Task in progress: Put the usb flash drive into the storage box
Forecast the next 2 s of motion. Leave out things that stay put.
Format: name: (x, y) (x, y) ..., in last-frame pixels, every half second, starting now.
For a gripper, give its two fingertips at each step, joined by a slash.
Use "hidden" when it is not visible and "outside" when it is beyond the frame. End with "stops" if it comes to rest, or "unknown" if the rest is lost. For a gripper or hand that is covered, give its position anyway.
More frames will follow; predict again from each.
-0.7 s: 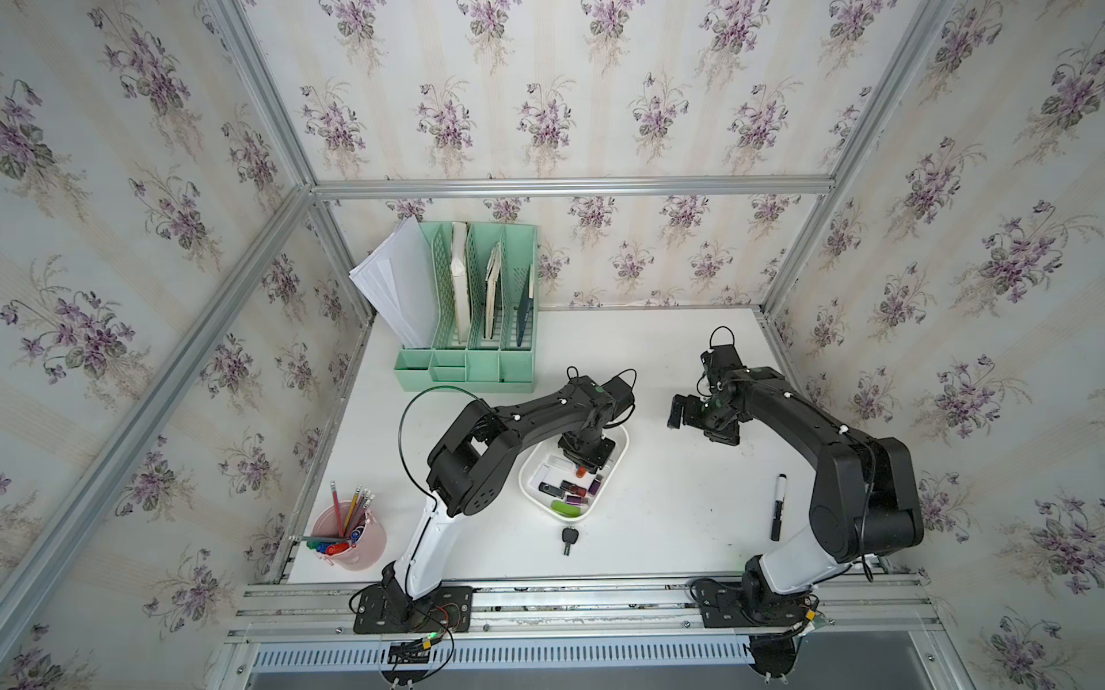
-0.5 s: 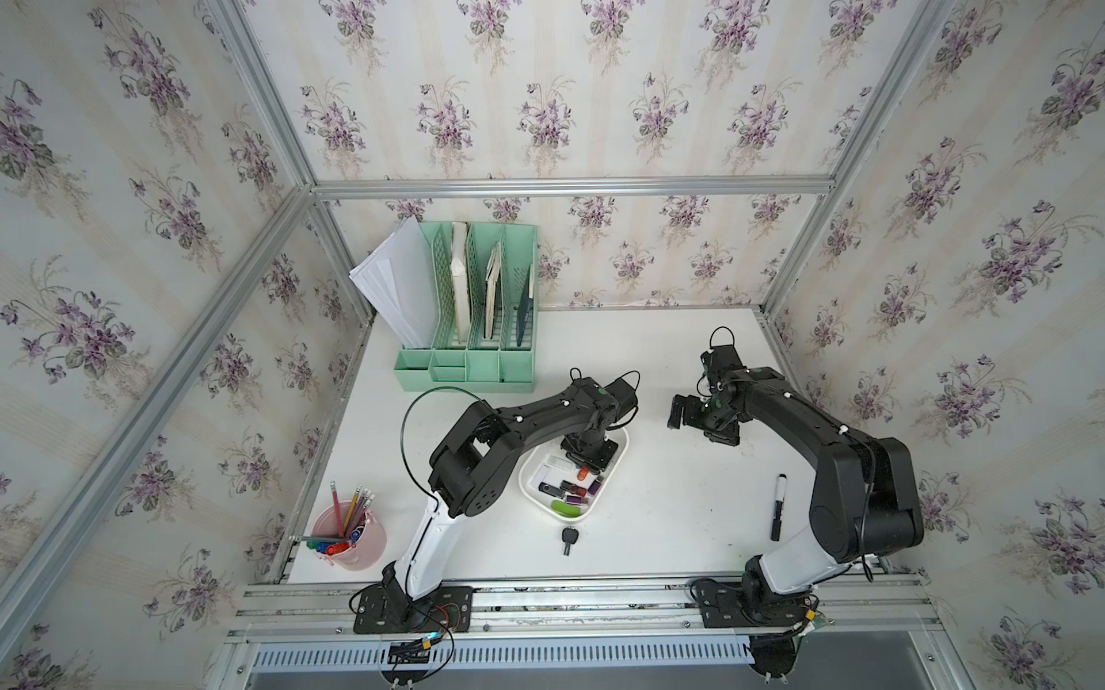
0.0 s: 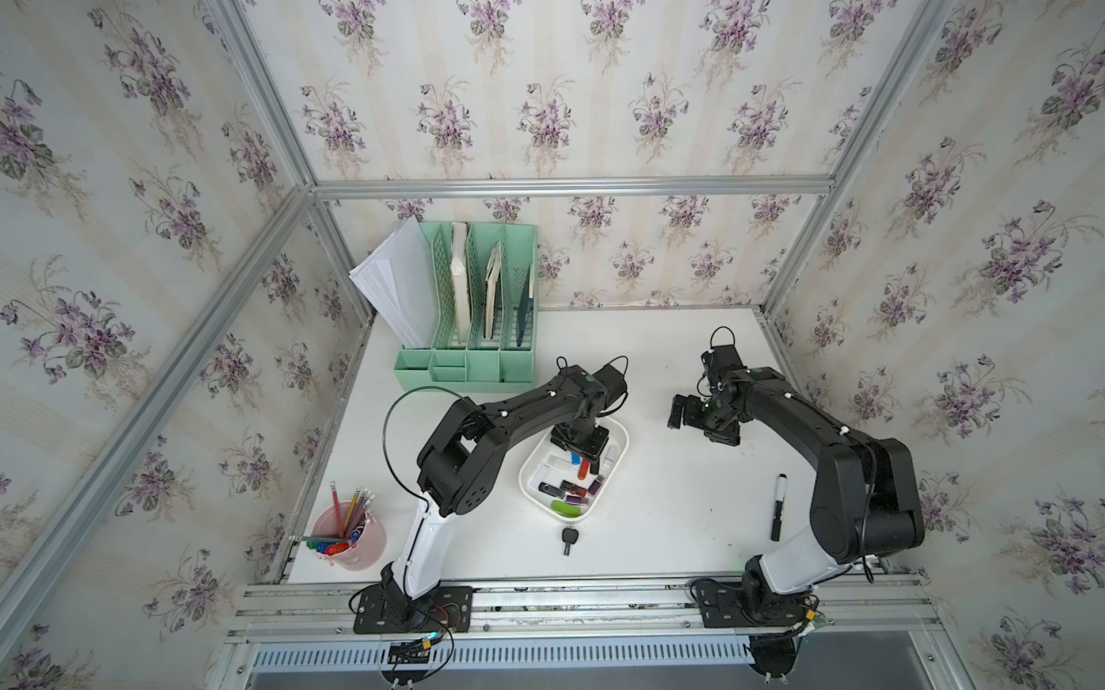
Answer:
robot's left gripper: (568, 449)/(592, 460) (548, 416)/(589, 434) (399, 426)/(446, 422) (390, 428)/(434, 419) (410, 403)/(452, 401)
robot's right gripper: (669, 424)/(710, 438) (674, 413)/(714, 426) (720, 404)/(767, 417) (713, 402)/(757, 413) (710, 395)/(756, 403)

